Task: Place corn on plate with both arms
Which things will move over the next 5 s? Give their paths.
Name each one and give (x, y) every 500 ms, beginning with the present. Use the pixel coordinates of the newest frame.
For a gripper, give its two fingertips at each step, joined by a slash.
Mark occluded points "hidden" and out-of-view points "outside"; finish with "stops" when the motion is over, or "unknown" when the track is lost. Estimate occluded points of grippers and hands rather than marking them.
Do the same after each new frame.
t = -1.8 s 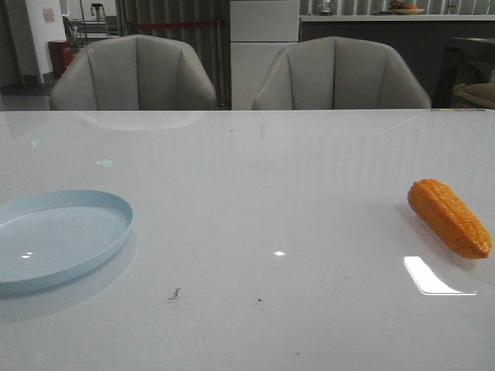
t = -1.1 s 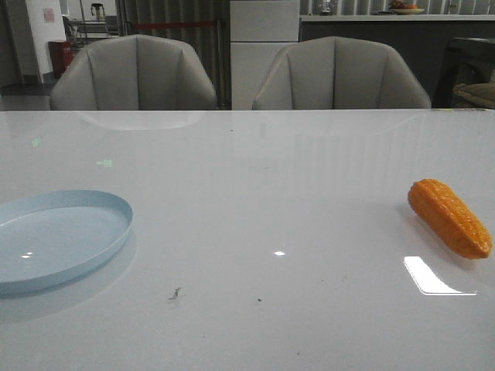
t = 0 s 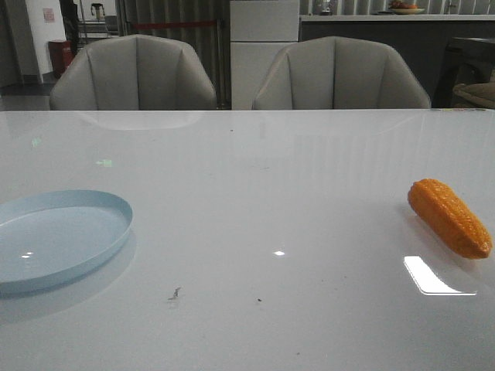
light blue plate: (32, 242) (32, 242) (32, 242) (32, 242) (32, 242) (32, 242) (32, 242) (32, 242) (42, 225) (59, 197) (76, 168)

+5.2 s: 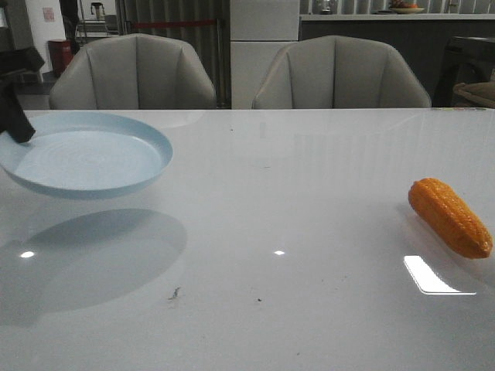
light blue plate: (84, 155) (176, 156) (232, 200) (239, 246) stops
robot's left gripper: (13, 152)/(22, 150) (126, 142)/(134, 140) (167, 193)/(175, 192) (176, 232)/(184, 231) (169, 223)/(197, 220) (124, 116)/(149, 112) outside outside outside outside outside
robot's right gripper: outside outside outside outside outside outside outside outside outside (480, 125)/outside (436, 188)/(480, 187)

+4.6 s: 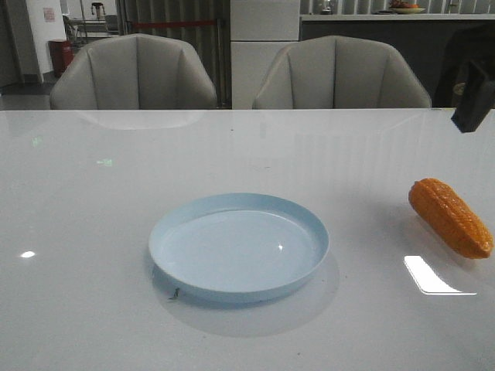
orange corn cob: (449, 219) (450, 219) (450, 220) (431, 205) (343, 133) (273, 128) (246, 195) (248, 219) (248, 227) (248, 232) (248, 232)
robot's right gripper: (468, 132)/outside (435, 201)/(478, 199) (433, 236)/(473, 234) (419, 240)/(456, 234) (330, 158)/(363, 155) (229, 141)/(262, 143) (222, 227)/(253, 223) (216, 234)/(256, 227) (209, 190)/(248, 185) (287, 94)/(326, 100) outside

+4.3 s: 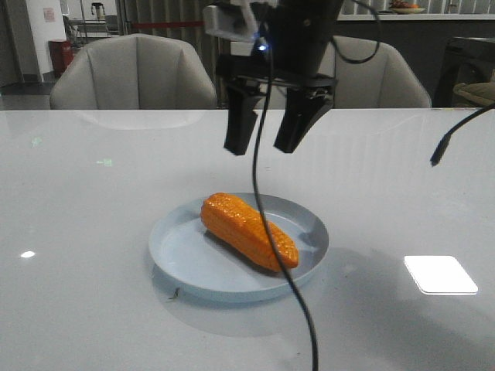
robot's right gripper: (234, 157)/(274, 157) (410, 41)/(456, 52) outside outside outside stops

